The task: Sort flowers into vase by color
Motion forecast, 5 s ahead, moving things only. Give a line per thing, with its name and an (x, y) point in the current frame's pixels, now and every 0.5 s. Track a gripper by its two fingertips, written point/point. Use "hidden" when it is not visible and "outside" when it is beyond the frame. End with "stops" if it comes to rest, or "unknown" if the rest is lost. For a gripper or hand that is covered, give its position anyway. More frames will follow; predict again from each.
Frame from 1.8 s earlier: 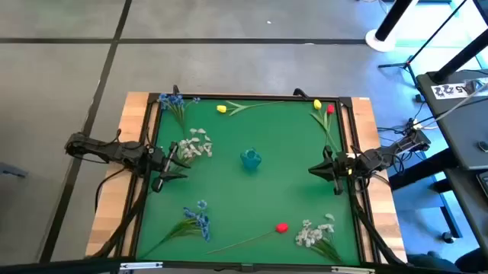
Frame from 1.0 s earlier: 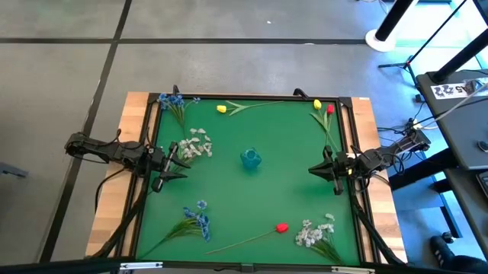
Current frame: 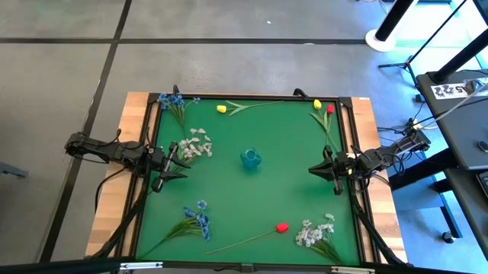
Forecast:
white flower bunch: (319, 239) (319, 239) (319, 239) (319, 239) (318, 240) (306, 229) (292, 215) (257, 150) (258, 124) (250, 129) (246, 140)
red tulip: (255, 237) (255, 237) (255, 237) (255, 237) (255, 237) (250, 236) (244, 234) stops
robot's right gripper: (309, 172)/(309, 170) (316, 180)/(315, 179) (287, 220)/(287, 218) (303, 243)/(305, 236) (323, 255)/(332, 246) (314, 244)/(317, 240) (293, 221)/(294, 220) (256, 161)/(257, 160) (254, 133)/(254, 133) (248, 140)/(249, 139) (243, 149)/(245, 145)

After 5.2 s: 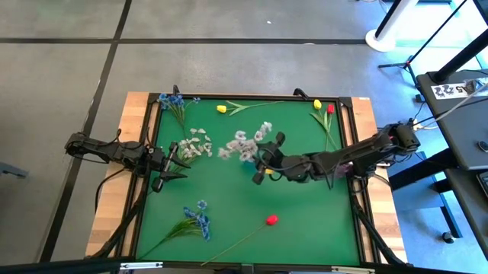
white flower bunch: (245, 145) (266, 142) (270, 140) (273, 144) stops
white flower bunch: (187, 155) (187, 155) (187, 155) (187, 155) (187, 155) (189, 154) (201, 147) (214, 127) (236, 128) (243, 125) (252, 132)
robot's left gripper: (190, 169)/(187, 177) (183, 163)/(178, 170) (198, 161)/(195, 168) (175, 156)/(179, 161) (178, 159)/(184, 163) (185, 156)/(192, 161) (203, 151)/(203, 152) (221, 130)/(221, 131) (240, 138)/(240, 138) (248, 134)/(248, 135) (252, 138)/(253, 143)
robot's right gripper: (246, 150)/(250, 143) (262, 152)/(268, 138) (267, 148)/(274, 134) (275, 151)/(282, 136) (277, 151)/(284, 135) (276, 154)/(282, 139) (290, 188)/(293, 170) (299, 212)/(300, 193) (296, 213)/(298, 194) (296, 213)/(298, 194) (293, 203)/(297, 185)

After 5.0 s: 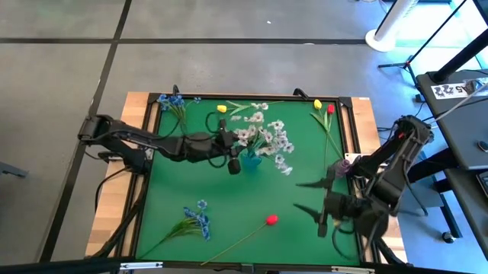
white flower bunch: (252, 132) (250, 137) (245, 140) (239, 147) (235, 156) (234, 158) (234, 158) (234, 158) (233, 157) (232, 146) (233, 154)
yellow tulip: (323, 123) (323, 123) (323, 123) (323, 123) (323, 123) (310, 122) (292, 122) (275, 122) (268, 123) (258, 136) (262, 135)
robot's left gripper: (252, 138)/(253, 143) (238, 141)/(240, 151) (209, 164)/(210, 174) (210, 190)/(211, 199) (217, 197)/(217, 206) (220, 196)/(220, 205) (224, 190)/(225, 199) (228, 178)/(230, 186) (219, 167)/(221, 175) (212, 155)/(215, 162) (211, 152)/(215, 159)
robot's right gripper: (293, 203)/(297, 185) (296, 143)/(305, 129) (312, 104)/(324, 97) (318, 110)/(330, 108) (314, 119)/(323, 117) (306, 111)/(307, 110) (282, 117)/(282, 116) (272, 120)/(272, 120) (264, 122)/(264, 122) (255, 136)/(256, 134) (261, 135)/(265, 124)

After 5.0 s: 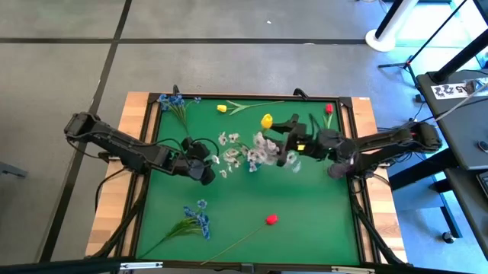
white flower bunch: (271, 151) (285, 149) (278, 149) (274, 148) (275, 147) (278, 148) (278, 149) (274, 150) stops
yellow tulip: (262, 135) (273, 132) (266, 133) (263, 133) stops
robot's left gripper: (211, 152)/(215, 159) (212, 134)/(217, 140) (216, 125)/(221, 131) (220, 122)/(225, 128) (224, 117)/(227, 121) (226, 120)/(228, 124) (228, 121)/(231, 124) (228, 123)/(230, 126) (230, 128)/(232, 131) (227, 130)/(230, 133) (217, 118)/(220, 120)
robot's right gripper: (261, 135)/(265, 124) (277, 132)/(281, 118) (263, 138)/(268, 125) (268, 137)/(272, 126) (265, 137)/(267, 132) (274, 134)/(281, 120) (268, 140)/(273, 126) (267, 144)/(268, 139) (262, 136)/(266, 128) (264, 118)/(270, 107) (276, 114)/(283, 103)

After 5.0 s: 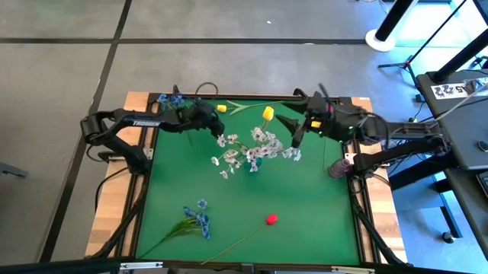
yellow tulip: (243, 107) (243, 107) (243, 107) (242, 108) (233, 114) (208, 142) (178, 182) (174, 212) (200, 213) (226, 204) (233, 201)
robot's left gripper: (217, 118)/(220, 120) (224, 103)/(229, 108) (230, 106)/(234, 112) (225, 117)/(226, 119) (216, 123)/(216, 123) (194, 129)/(194, 129) (178, 177)/(178, 177) (174, 204)/(174, 204) (211, 214)/(211, 214) (226, 208)/(226, 208) (228, 209)/(228, 210)
robot's right gripper: (276, 114)/(283, 103) (281, 117)/(286, 105) (280, 131)/(284, 118) (280, 131)/(284, 117) (289, 132)/(292, 118) (303, 130)/(307, 117) (303, 129)/(307, 117) (296, 129)/(301, 114) (297, 187)/(296, 167) (270, 227)/(270, 215) (248, 201)/(246, 194)

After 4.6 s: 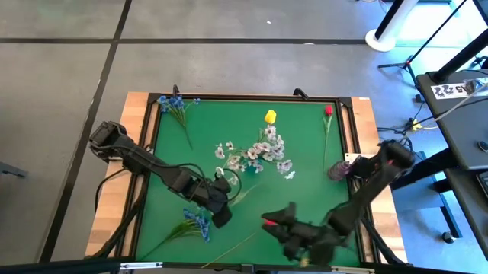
white flower bunch: (273, 152) (273, 152) (273, 152) (273, 152) (273, 152) (273, 152) (273, 152) (271, 155) (266, 158) (262, 162) (254, 163)
white flower bunch: (235, 161) (235, 161) (235, 161) (235, 161) (235, 161) (235, 161) (235, 161) (234, 159) (232, 156) (230, 152) (229, 146)
yellow tulip: (232, 202) (233, 201) (240, 200) (268, 194) (296, 187) (306, 163) (304, 126) (293, 118) (277, 128) (260, 139) (253, 145)
robot's left gripper: (227, 208)/(227, 208) (228, 209)/(228, 209) (229, 208)/(229, 209) (225, 202)/(226, 209) (211, 187)/(213, 195) (211, 184)/(213, 191) (212, 182)/(214, 190) (214, 177)/(217, 184) stops
robot's right gripper: (262, 225)/(262, 214) (247, 198)/(246, 191) (242, 198)/(242, 198) (242, 214)/(242, 213) (261, 226)/(261, 225) (308, 121)/(308, 121) (291, 110)/(291, 110) (279, 127)/(279, 127) (263, 138)/(263, 138) (255, 141)/(256, 140) (249, 150)/(249, 145)

